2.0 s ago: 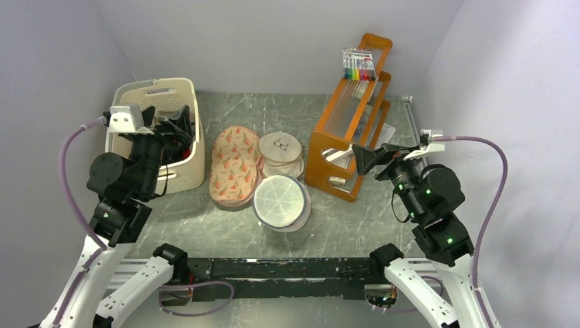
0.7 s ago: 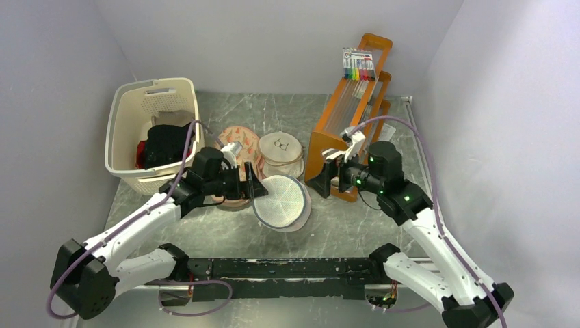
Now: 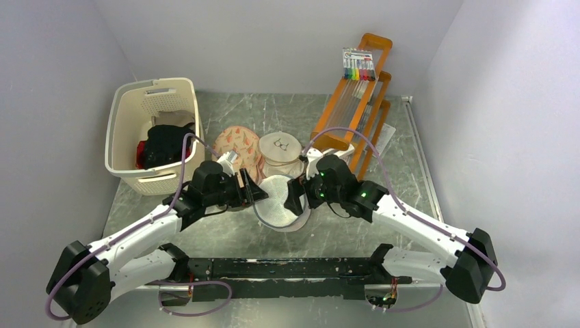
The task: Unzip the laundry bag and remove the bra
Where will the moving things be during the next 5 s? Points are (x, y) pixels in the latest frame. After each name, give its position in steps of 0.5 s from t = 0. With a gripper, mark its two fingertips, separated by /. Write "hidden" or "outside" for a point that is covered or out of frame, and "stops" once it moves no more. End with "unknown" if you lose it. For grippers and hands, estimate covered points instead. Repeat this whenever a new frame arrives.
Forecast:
white mesh laundry bag: (282, 204) (273, 207) (271, 211) (276, 213) (272, 215) (268, 216) (270, 214) (266, 214) (269, 216) (271, 220) (272, 223)
robot's left gripper: (255, 199)/(267, 196) (247, 182)/(265, 180) (239, 188)/(260, 189) (273, 194)/(297, 197) (275, 195)/(290, 195) (270, 188)/(270, 188) (268, 197)/(268, 197) (268, 199)/(268, 199) (282, 199)/(282, 199) (267, 191)/(278, 217) (286, 212)/(300, 234)
robot's right gripper: (284, 205)/(304, 192) (275, 216)/(284, 211) (266, 220)/(283, 206) (301, 196)/(325, 187) (315, 191)/(340, 183) (304, 198)/(329, 187) (290, 204)/(313, 191) (281, 207)/(302, 195) (289, 202)/(310, 192) (297, 206)/(313, 199) (335, 174)/(360, 174)

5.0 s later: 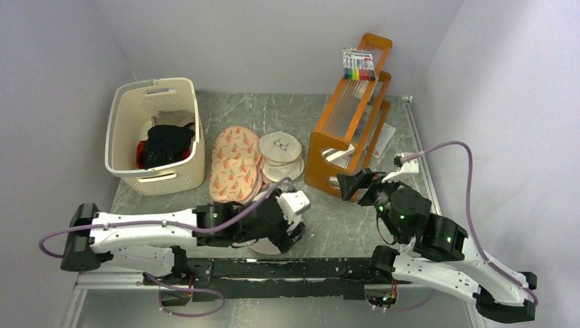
robot's left gripper: (287, 214)/(301, 236) (280, 212)/(292, 224) (272, 213)/(272, 213) (270, 210)/(270, 210) (269, 208)/(269, 208) (271, 207)/(271, 207) (271, 200)/(280, 218) (275, 199)/(288, 208) (279, 203)/(279, 203) (265, 204)/(265, 204) (267, 208)/(276, 216)
robot's right gripper: (338, 173)/(364, 173) (331, 181)/(358, 179) (297, 210)/(312, 202) (277, 216)/(283, 210) (277, 207)/(279, 205) (297, 193)/(297, 192) (292, 195)/(292, 195) (285, 201)/(286, 201) (287, 203)/(287, 203) (296, 196)/(296, 196) (284, 207)/(284, 207)

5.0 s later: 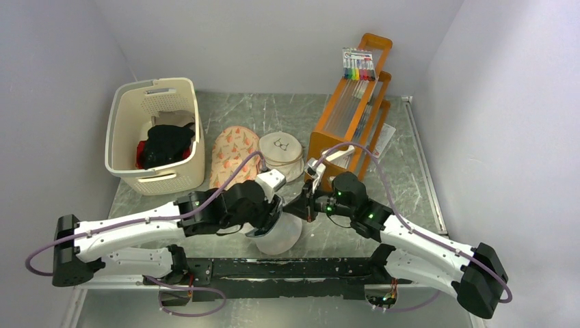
robot's left gripper: (268, 207)/(277, 215) (277, 207)/(279, 209) (268, 202)/(268, 202) (264, 201)/(275, 209) (277, 203)/(278, 204) (261, 196)/(261, 196) (267, 197)/(278, 207) (274, 202)/(274, 202) (266, 208)/(266, 208) stops
robot's right gripper: (283, 208)/(283, 208) (283, 209)/(284, 208) (289, 202)/(289, 202) (286, 204)/(286, 204) (283, 207)/(283, 207) (285, 199)/(285, 199) (285, 205)/(285, 204) (285, 204)/(285, 204) (279, 201)/(279, 201) (281, 201)/(281, 201) (288, 199)/(290, 197)

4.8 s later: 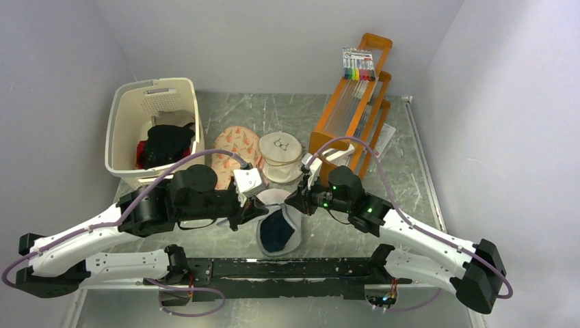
white mesh laundry bag: (275, 222) (275, 221) (273, 217) (272, 211) (267, 208) (269, 207) (271, 206) stops
navy blue bra: (275, 230) (278, 227) (276, 221) (280, 218) stops
robot's left gripper: (269, 211)/(269, 211) (270, 199)/(270, 199) (276, 189)/(276, 189) (263, 174)/(263, 174) (245, 176)/(245, 176) (230, 164)/(246, 169) (244, 184)/(258, 192) (278, 212)/(285, 216) (275, 203)/(284, 208) (273, 202)/(278, 205) (281, 206)/(281, 206)
robot's right gripper: (285, 200)/(286, 198) (289, 200)/(304, 188) (288, 219)/(307, 207) (303, 207)/(305, 206) stops

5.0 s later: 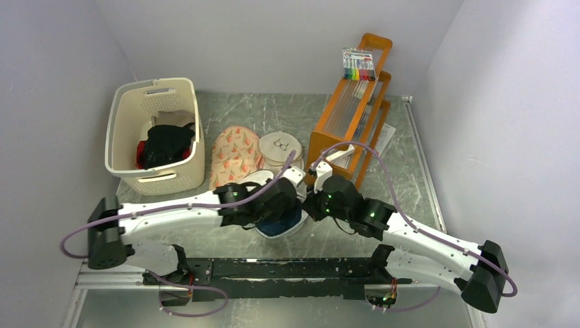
navy blue bra: (278, 217) (283, 208) (276, 183) (239, 134) (182, 99) (163, 111) (167, 111) stops
robot's left gripper: (280, 206)/(280, 206) (282, 200)/(282, 200) (275, 157)/(275, 157) (232, 106)/(232, 106) (165, 67)/(165, 67) (146, 101)/(168, 94) (204, 108)/(228, 111) (269, 151)/(285, 163) (285, 210)/(295, 217) (290, 204)/(301, 208) (294, 201)/(309, 203)

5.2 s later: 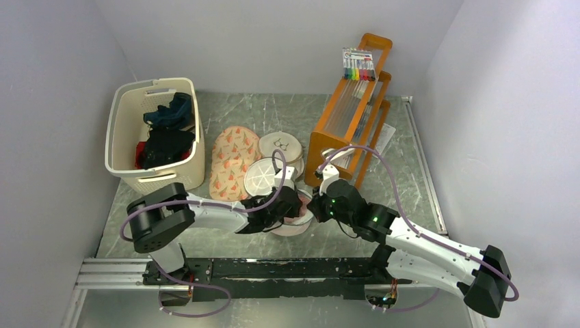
white mesh laundry bag: (279, 198) (278, 207) (282, 215) (285, 214) (282, 204) (280, 204) (282, 209) (284, 215) stops
pink bra: (288, 212) (285, 217) (289, 217) (292, 206) (287, 186) (271, 175) (241, 154) (213, 123) (160, 114) (151, 146) (146, 144)
robot's left gripper: (301, 202)/(301, 202) (292, 205)/(292, 205) (291, 208)/(291, 208) (296, 193)/(296, 193) (280, 163)/(280, 163) (261, 154)/(261, 154) (229, 133)/(229, 133) (206, 91)/(206, 91) (149, 88)/(149, 88) (127, 132)/(154, 121) (177, 113)/(205, 112)

